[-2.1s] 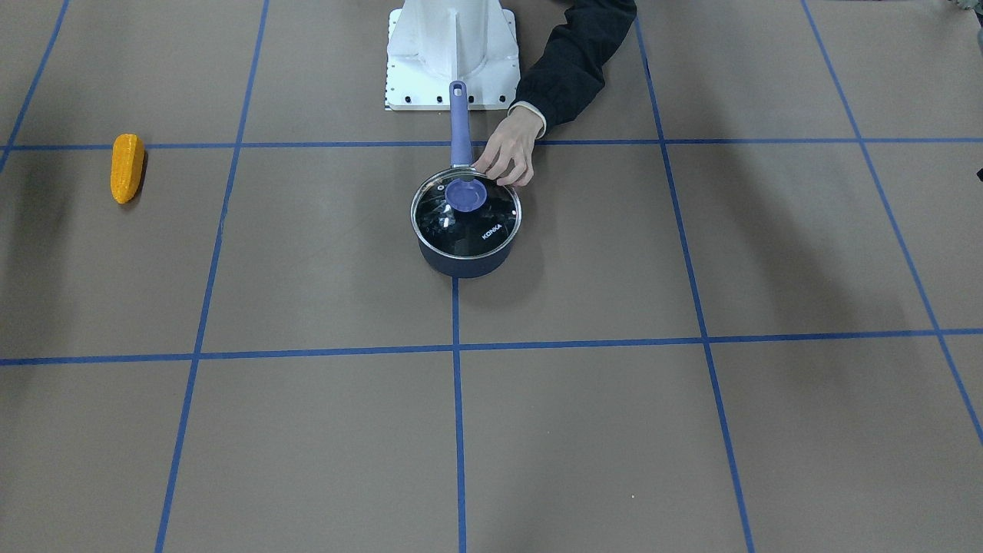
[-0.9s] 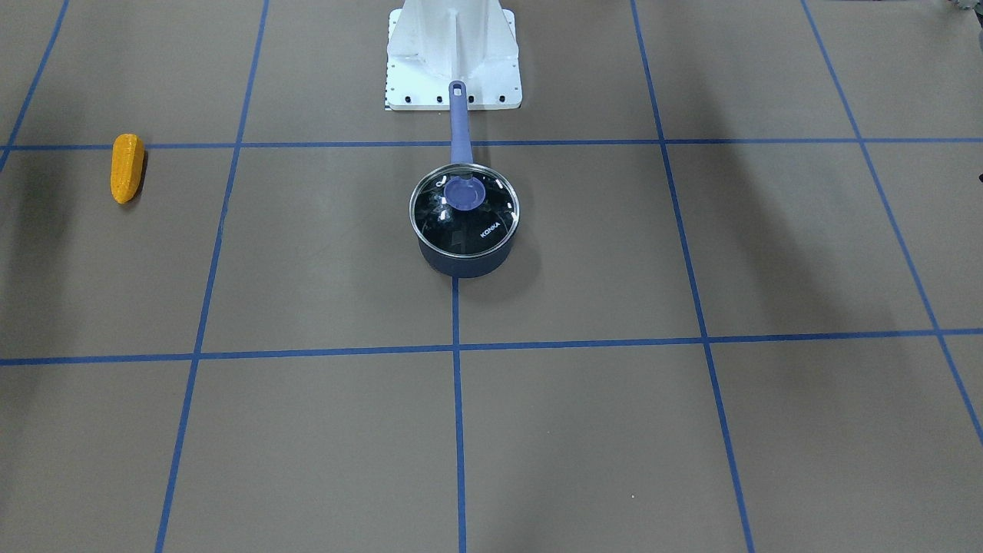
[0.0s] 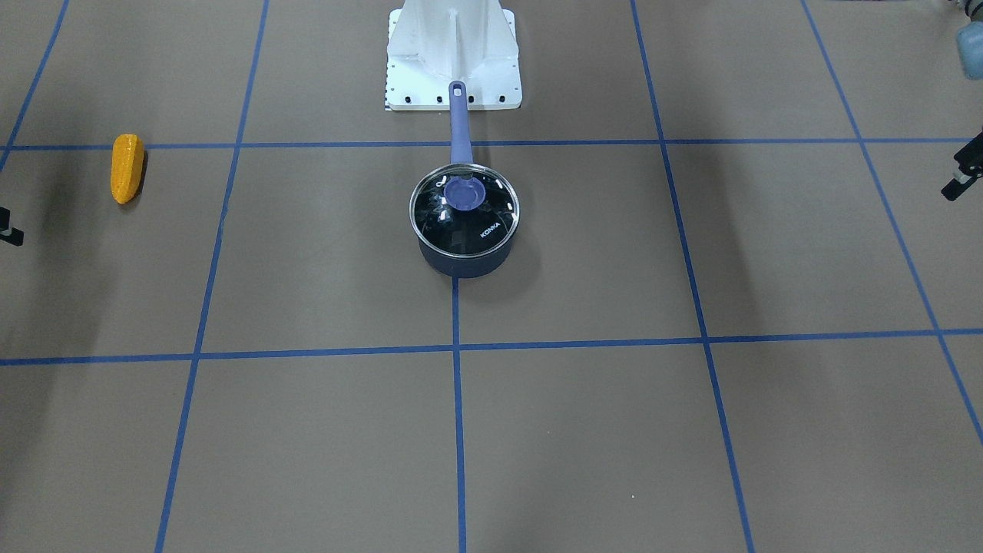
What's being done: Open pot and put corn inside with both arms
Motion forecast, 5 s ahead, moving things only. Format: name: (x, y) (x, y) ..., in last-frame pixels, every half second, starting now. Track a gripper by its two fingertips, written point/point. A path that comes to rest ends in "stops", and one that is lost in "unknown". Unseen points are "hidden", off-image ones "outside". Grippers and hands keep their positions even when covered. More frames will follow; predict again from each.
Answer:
yellow corn cob: (127, 167) (127, 167) (127, 167) (127, 167) (127, 167) (127, 167) (129, 169) (134, 172) (139, 175) (140, 191) (139, 219)
robot's left gripper: outside/(947, 199) (950, 233)/(899, 221) (896, 220)/(841, 212) (834, 211)/(777, 207) (802, 212)/(744, 210) (793, 211)/(735, 208) (792, 212)/(733, 210) (786, 212)/(728, 210) (757, 209)/(696, 209) (661, 193)/(600, 195) (585, 180)/(525, 184)
robot's right gripper: (21, 240)/outside (76, 212)/(24, 226) (97, 181)/(47, 194) (126, 181)/(76, 192) (145, 177)/(95, 186) (148, 175)/(100, 183) (148, 176)/(116, 182) (146, 178)/(124, 182) (149, 178)/(128, 183) (160, 200)/(139, 205) (153, 229)/(129, 233)

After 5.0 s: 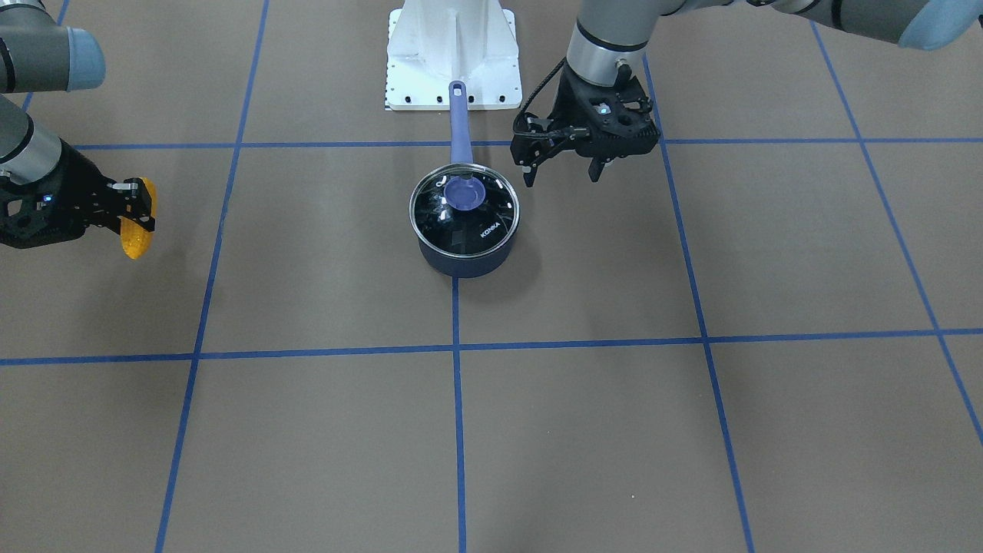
yellow corn cob: (138, 218) (146, 224) (153, 229) (155, 230) (154, 230) (157, 230) (178, 230) (200, 229) (240, 223) (318, 206) (394, 198)
glass lid with blue knob: (464, 210) (464, 210) (464, 210) (464, 210) (464, 210) (468, 209) (492, 202) (516, 194) (555, 192) (624, 202) (686, 211)
robot's left gripper: (589, 180)/(530, 183) (538, 179)/(480, 182) (504, 190)/(445, 194) (498, 202)/(442, 206) (493, 197)/(438, 200) (487, 198)/(443, 200) (481, 196)/(442, 196) (511, 182)/(472, 179) (575, 179)/(536, 173) (648, 191)/(610, 183) (716, 201)/(677, 191)
robot's right gripper: (153, 228)/(129, 232) (166, 238)/(141, 242) (170, 241)/(145, 245) (169, 241)/(144, 246) (169, 241)/(144, 246) (169, 241)/(143, 245) (172, 242)/(146, 246) (204, 243)/(177, 247) (246, 236)/(218, 240) (331, 217)/(303, 220) (409, 207)/(383, 209)

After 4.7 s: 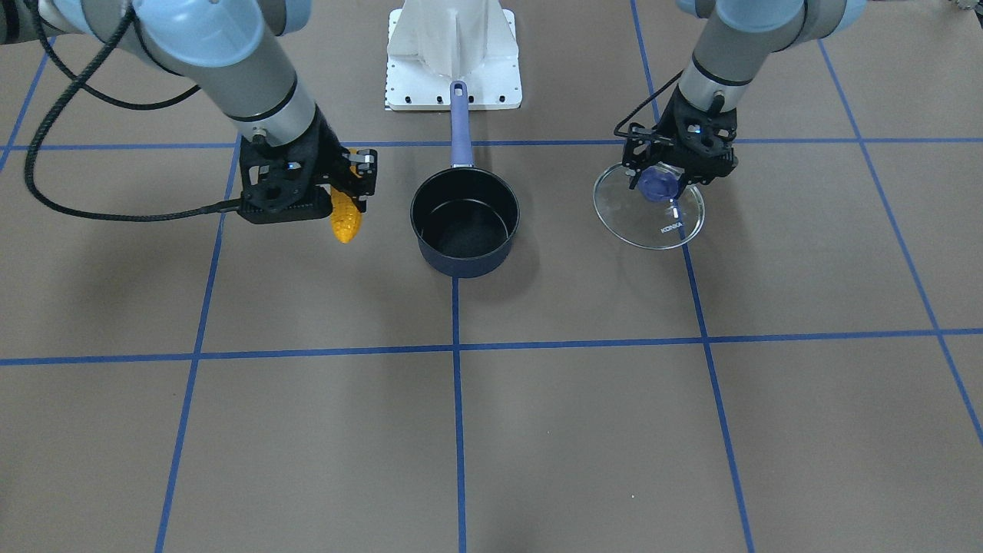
yellow corn cob: (346, 200) (421, 197) (445, 204) (461, 212) (467, 217) stops
glass lid with blue knob: (648, 206) (706, 214) (730, 217) (748, 219) (765, 222) (781, 225) (797, 228) (798, 234) (796, 241) (794, 246) (792, 249)
robot's left gripper: (673, 196)/(635, 187) (734, 206)/(696, 196) (761, 217)/(726, 205) (779, 215)/(743, 203) (782, 215)/(746, 203) (799, 212)/(764, 199) (825, 221)/(789, 208) (825, 233)/(791, 220) (822, 239)/(788, 227) stops
robot's right gripper: (362, 210)/(334, 213) (436, 209)/(410, 211) (471, 224)/(446, 226) (477, 227)/(452, 229) (482, 224)/(458, 226) (492, 237)/(434, 243) (387, 263)/(322, 275) (241, 271)/(174, 289) (193, 275)/(125, 295) stops

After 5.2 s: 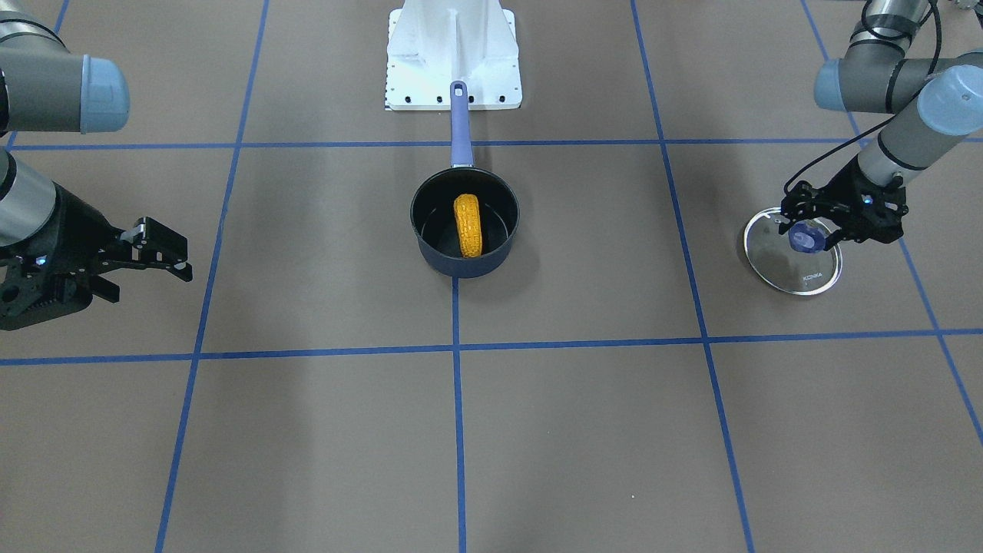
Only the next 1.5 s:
robot's left gripper: (821, 247)/(783, 232) (862, 239)/(812, 219) (971, 215)/(915, 194) outside
robot's right gripper: (188, 277)/(121, 296) (143, 277)/(74, 295) (21, 271)/outside outside

